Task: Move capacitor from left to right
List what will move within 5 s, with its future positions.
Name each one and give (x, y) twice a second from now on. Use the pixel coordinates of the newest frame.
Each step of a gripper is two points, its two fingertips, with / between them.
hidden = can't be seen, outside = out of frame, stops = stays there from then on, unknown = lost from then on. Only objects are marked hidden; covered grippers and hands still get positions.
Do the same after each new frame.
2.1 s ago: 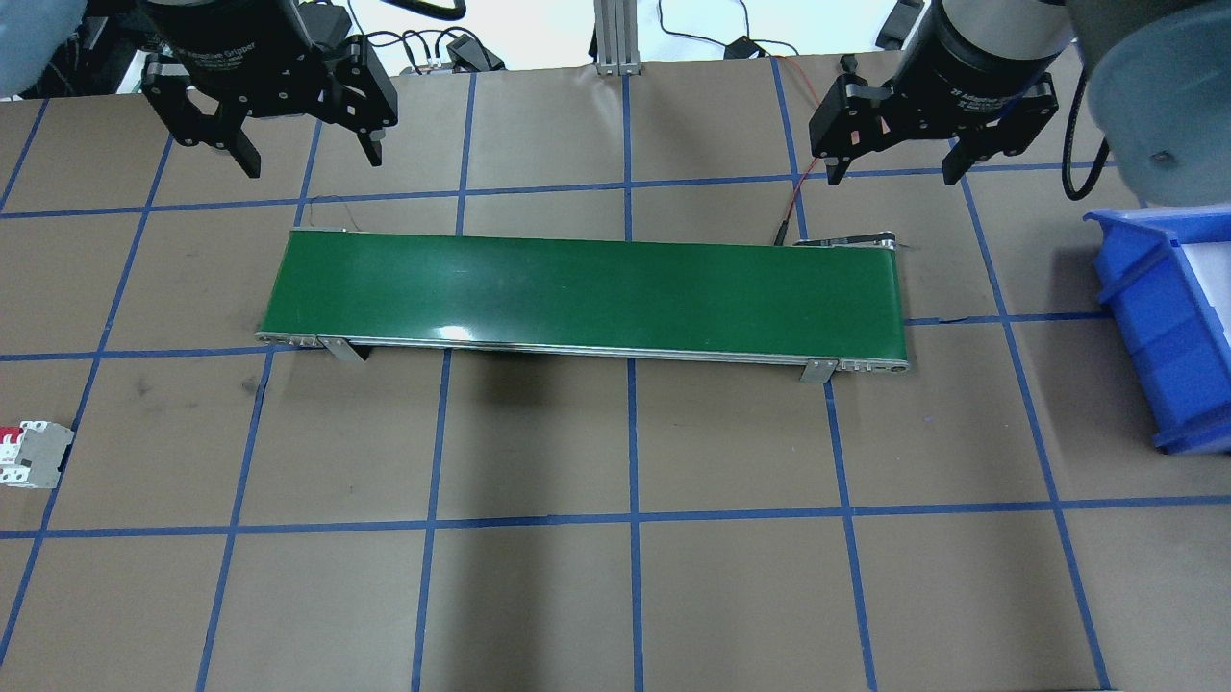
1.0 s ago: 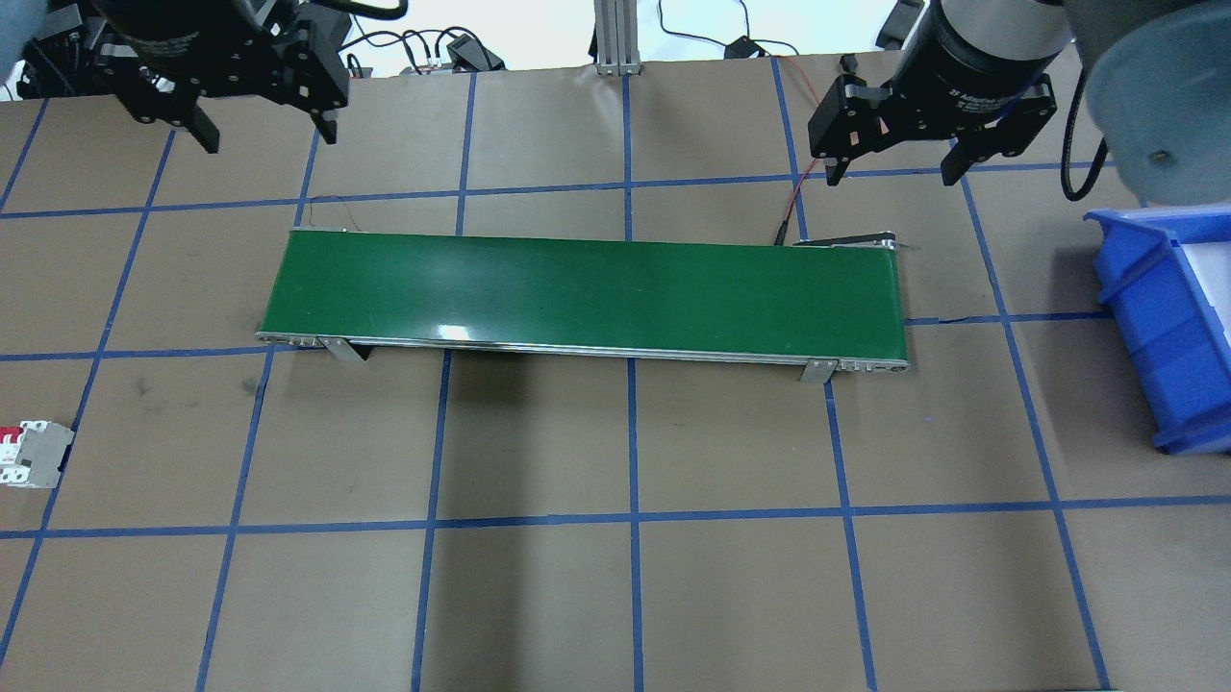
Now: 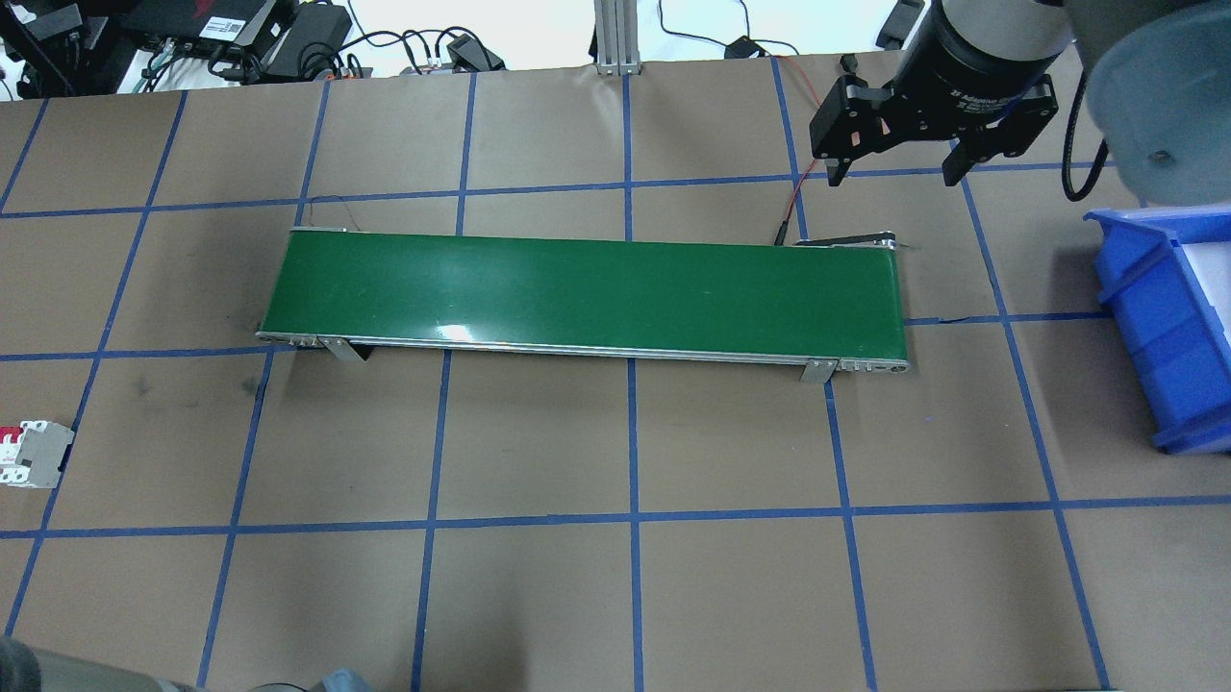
robot's left gripper: outside outside outside outside outside outside outside outside outside outside (63, 226)/(92, 226)

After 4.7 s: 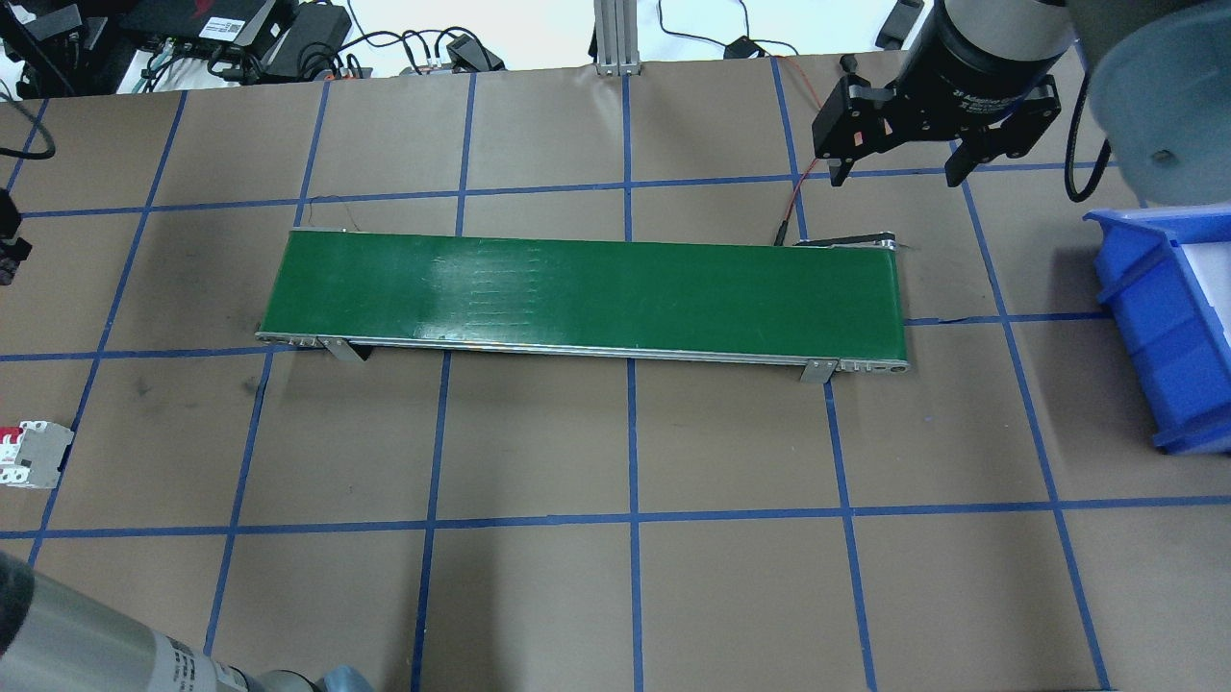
dark cylindrical capacitor: (4, 265) (140, 215) (232, 204) (266, 227) (300, 250) (331, 261) (355, 258) (382, 261) (413, 262) (445, 264) (479, 266)
robot's left gripper: outside/(5, 260) (126, 208)/(155, 208) (230, 203)/(257, 203) (267, 220)/(292, 220) (291, 249)/(315, 249) (310, 259)/(333, 259) (339, 228)/(381, 225) (304, 249)/(381, 237) (272, 284)/(370, 268) stops
robot's right gripper: (839, 172)/(945, 171) (839, 172)/(945, 171) (843, 173)/(949, 172) (839, 187)/(942, 186) (832, 242)/(923, 235) (841, 246)/(920, 236) (805, 241)/(876, 236) (785, 237)/(853, 233) (779, 256)/(846, 254) (776, 263)/(841, 264) (776, 266)/(840, 268)

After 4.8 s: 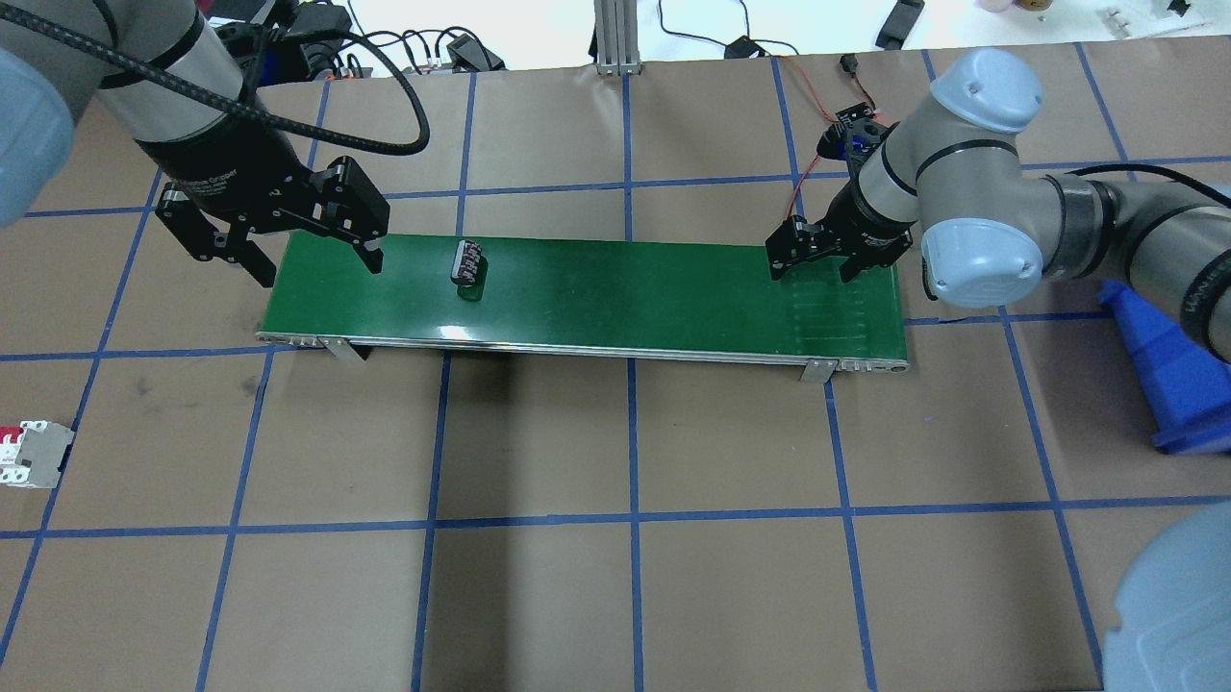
dark cylindrical capacitor: (467, 265) (499, 266) (531, 267) (564, 268) (597, 268) (630, 269) (649, 269) (696, 271) (733, 273) (759, 273) (775, 274)

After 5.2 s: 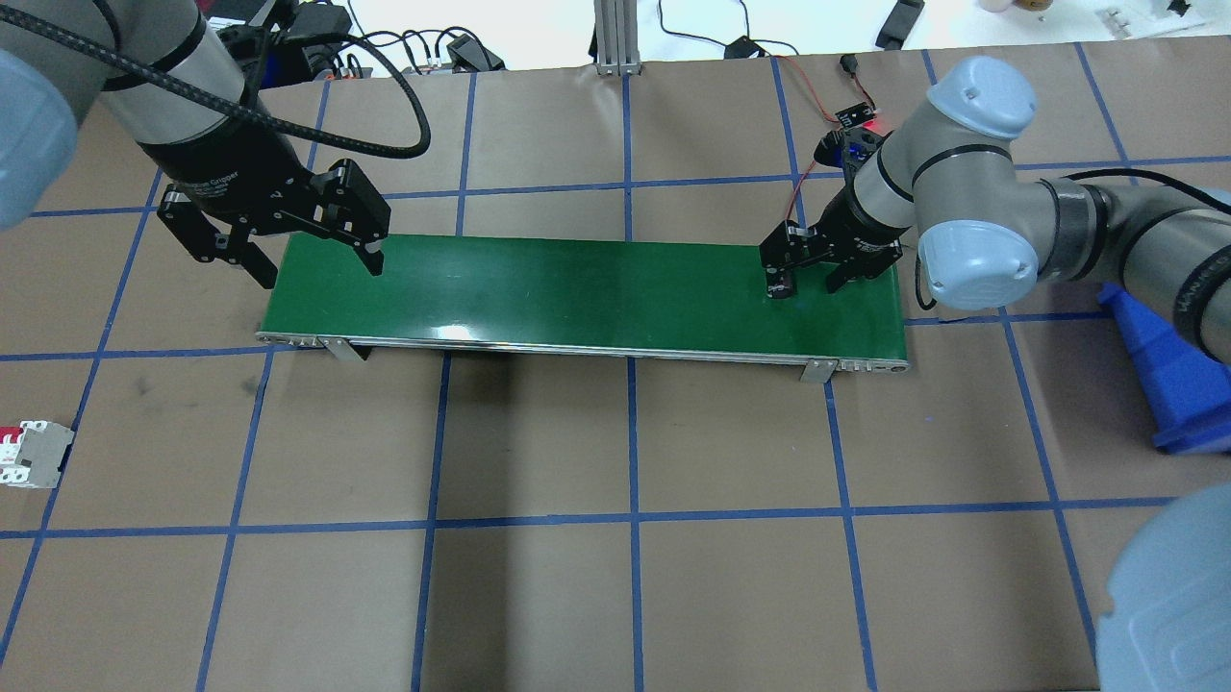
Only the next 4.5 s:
dark cylindrical capacitor: (779, 275) (828, 268) (886, 255) (1107, 228) hidden hidden (1227, 311) stops
robot's right gripper: (772, 273)/(827, 278) (797, 276)/(832, 277) (875, 252)/(901, 249) (1088, 214)/(1116, 205) outside outside (1226, 276)/outside (1139, 229)/(1214, 202) (938, 224)/(1029, 203) (800, 253)/(897, 236)

